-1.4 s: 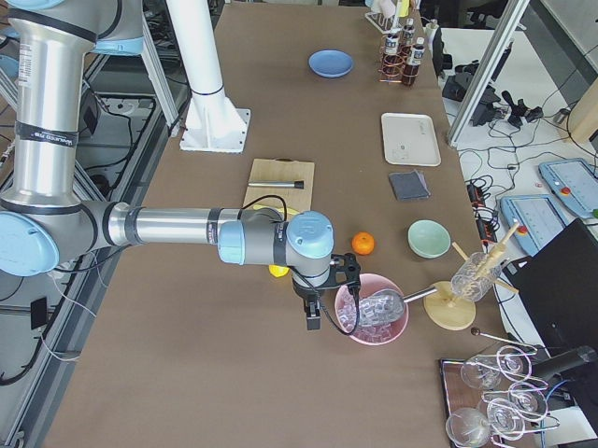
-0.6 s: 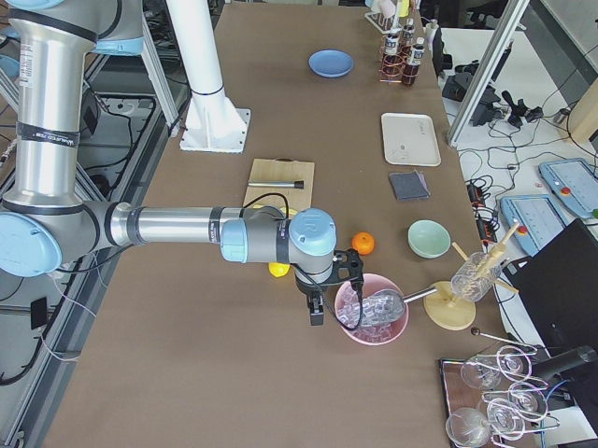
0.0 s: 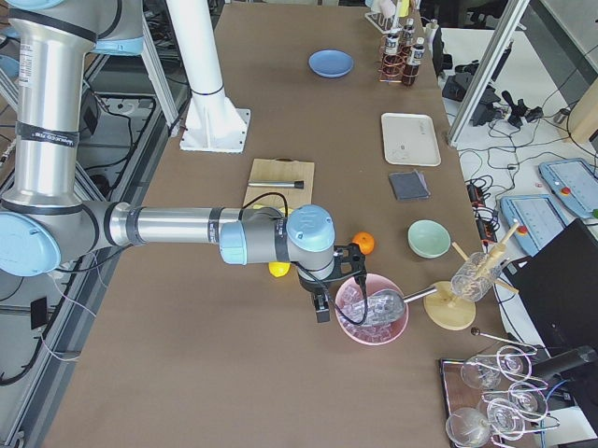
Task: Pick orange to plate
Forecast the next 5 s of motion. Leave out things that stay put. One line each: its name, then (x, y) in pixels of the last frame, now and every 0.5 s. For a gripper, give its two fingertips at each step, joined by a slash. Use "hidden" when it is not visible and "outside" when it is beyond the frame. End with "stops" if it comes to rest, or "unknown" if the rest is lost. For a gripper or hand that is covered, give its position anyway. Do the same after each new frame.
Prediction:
robot's left gripper: outside outside outside outside outside outside outside outside (345, 7)/(342, 12) (340, 33)/(338, 38) (337, 43)/(335, 47)
robot's right gripper: (316, 282)/(322, 315) (316, 281)/(322, 314) (318, 278)/(325, 310) (328, 266)/(335, 298) (351, 226)/(355, 255) (367, 195)/(370, 218) (372, 214)/(376, 237) (371, 216)/(374, 239) (371, 208)/(375, 231) stops

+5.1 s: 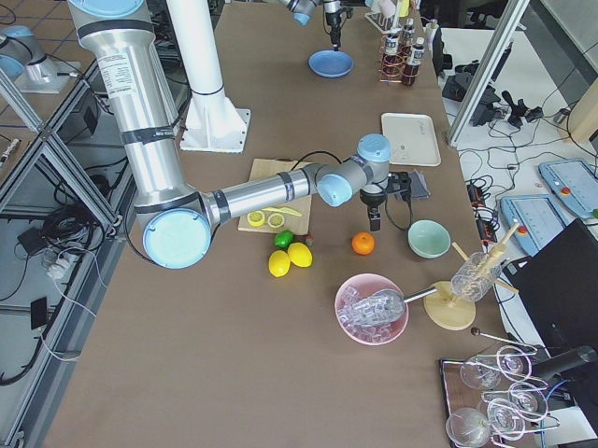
blue plate: (331, 63) (329, 63) (328, 63) (334, 68) (339, 79) (337, 99) (335, 120) (334, 132) stops
robot's left gripper: (336, 44)/(334, 48) (333, 48)/(330, 51) (331, 51)/(331, 52) (333, 51)/(333, 51) (342, 72)/(342, 72) (339, 102)/(339, 102) (333, 111)/(333, 112) (339, 89)/(339, 94) (346, 38)/(343, 44) (350, 4)/(345, 10) outside/(340, 3)
robot's right gripper: (370, 206)/(373, 229) (371, 207)/(373, 230) (371, 207)/(373, 230) (371, 206)/(374, 229) (371, 206)/(374, 228) (371, 205)/(374, 228) (371, 204)/(374, 227) (371, 204)/(374, 227) (371, 207)/(374, 230) (372, 211)/(375, 235) (369, 225)/(373, 248)

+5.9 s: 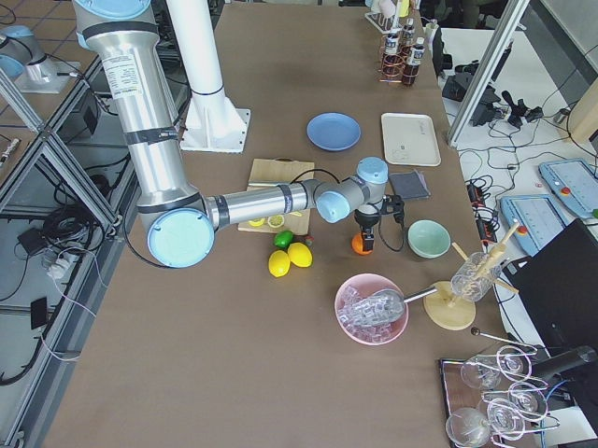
orange: (363, 244) (363, 244) (363, 245) (363, 244) (367, 215) (365, 167) (353, 131) (341, 130) (333, 129) stops
robot's right gripper: (362, 228)/(365, 250) (362, 229)/(365, 250) (362, 234)/(365, 255) (363, 236)/(365, 255) (367, 214)/(369, 232) (367, 155)/(364, 170) (354, 123)/(347, 134) (338, 125)/(332, 134) (335, 127)/(328, 136) (336, 124)/(330, 134) (357, 118)/(351, 132)

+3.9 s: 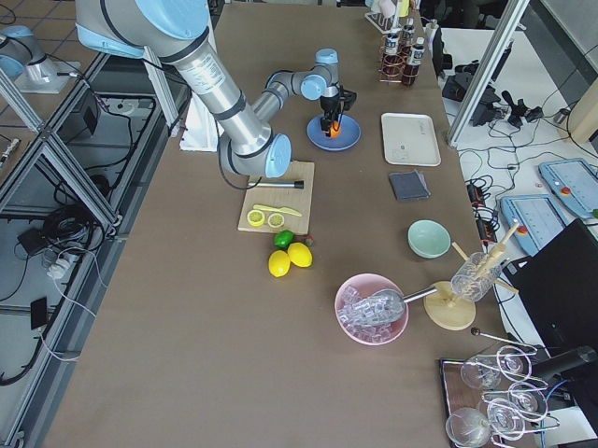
robot's left gripper: outside/(337, 3) outside/(336, 3) outside/(333, 4) (332, 1)/(328, 6) outside/(329, 2) outside outside outside stops
robot's right gripper: (335, 126)/(329, 136) (335, 127)/(329, 137) (349, 117)/(343, 131) (370, 134)/(367, 150) (371, 180)/(373, 201) (356, 239)/(362, 266) (336, 289)/(337, 321) (330, 300)/(328, 334) (330, 298)/(326, 331) stops

